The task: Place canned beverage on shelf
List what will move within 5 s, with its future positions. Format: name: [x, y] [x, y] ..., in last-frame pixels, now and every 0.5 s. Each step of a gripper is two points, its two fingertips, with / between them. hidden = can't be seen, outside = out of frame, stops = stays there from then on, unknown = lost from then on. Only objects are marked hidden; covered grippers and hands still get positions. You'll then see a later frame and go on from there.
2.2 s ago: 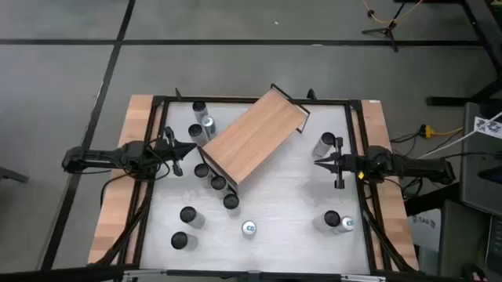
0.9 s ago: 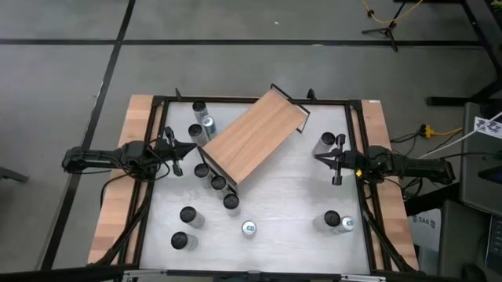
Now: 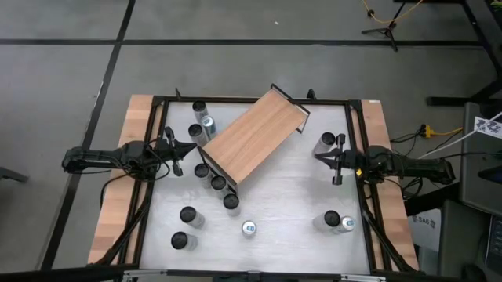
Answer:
robot's right gripper: [314, 156]/[314, 156] [316, 155]/[316, 155] [324, 161]/[323, 157] [325, 162]/[322, 146] [327, 156]/[326, 139] [321, 147]/[324, 129] [324, 143]/[325, 125] [327, 141]/[324, 124] [329, 146]/[323, 131] stops

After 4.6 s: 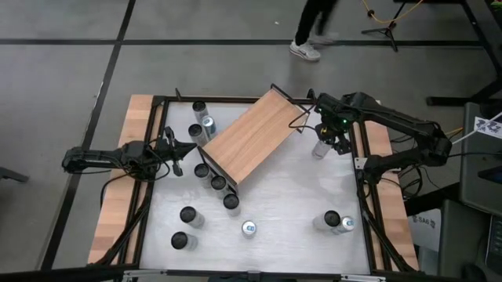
robot's right gripper: [331, 148]/[325, 133] [331, 147]/[325, 132] [330, 147]/[325, 132] [331, 149]/[325, 135] [328, 149]/[324, 135] [325, 148]/[326, 136] [319, 143]/[329, 137] stops

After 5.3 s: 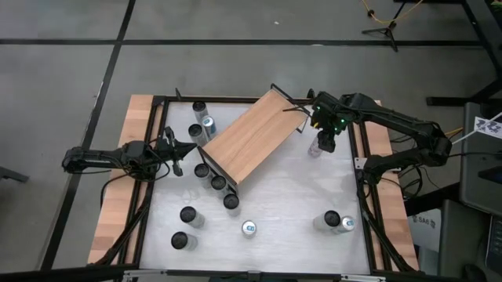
clear can with black lid: [319, 144] [319, 144] [319, 144] [319, 145] [317, 139] [308, 124] [299, 112] [295, 104] [296, 102] [296, 104] [296, 107]
robot's right gripper: [319, 144]/[323, 130] [321, 147]/[324, 132] [321, 148]/[323, 134] [321, 146]/[323, 137] [320, 140]/[325, 131] [313, 123]/[318, 114] [299, 108]/[303, 97] stops

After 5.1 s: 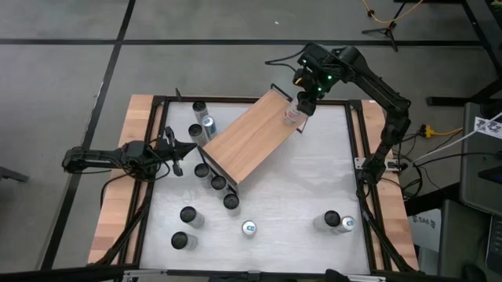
robot's left gripper: [198, 145]/[198, 145] [198, 145]/[198, 145] [198, 145]/[198, 145] [198, 145]/[198, 145] [198, 145]/[198, 145] [192, 138]/[192, 138] [181, 130]/[181, 130] [181, 113]/[182, 116] [180, 75]/[193, 82] [191, 62]/[204, 70] [189, 92]/[200, 98]
robot's right gripper: [299, 109]/[304, 100] [299, 110]/[304, 101] [299, 111]/[304, 101] [297, 111]/[303, 100] [299, 112]/[305, 101] [300, 104]/[306, 93] [323, 106]/[329, 93] [327, 126]/[331, 114] [319, 140]/[321, 128] stops

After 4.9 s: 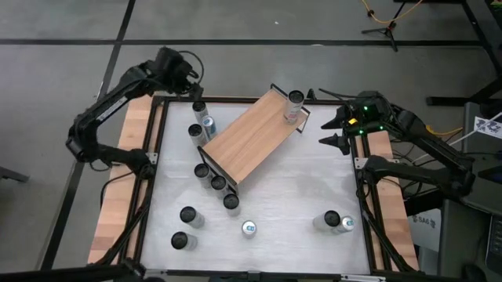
clear can with black lid: [202, 114] [202, 114] [202, 114] [202, 114] [202, 114] [202, 114] [202, 114] [202, 114] [202, 114] [203, 112] [207, 102]
robot's left gripper: [191, 86]/[202, 92] [191, 97]/[202, 102] [190, 96]/[201, 102] [186, 93]/[198, 99] [187, 94]/[199, 100] [187, 96]/[203, 103] [193, 103]/[208, 111] [192, 106]/[207, 115] [193, 106]/[208, 114] [196, 108]/[205, 112] [201, 92]/[211, 96]

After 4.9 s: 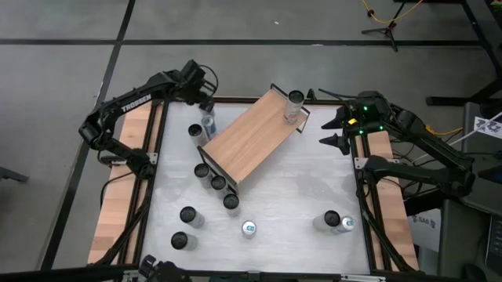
clear can with black lid: [205, 107] [217, 83] [242, 114] [234, 123] [225, 132] [220, 137] stops
robot's left gripper: [199, 97]/[209, 102] [211, 74]/[220, 80] [234, 102]/[233, 114] [220, 119]/[220, 131] [218, 127]/[218, 139] [217, 125]/[218, 139] stops

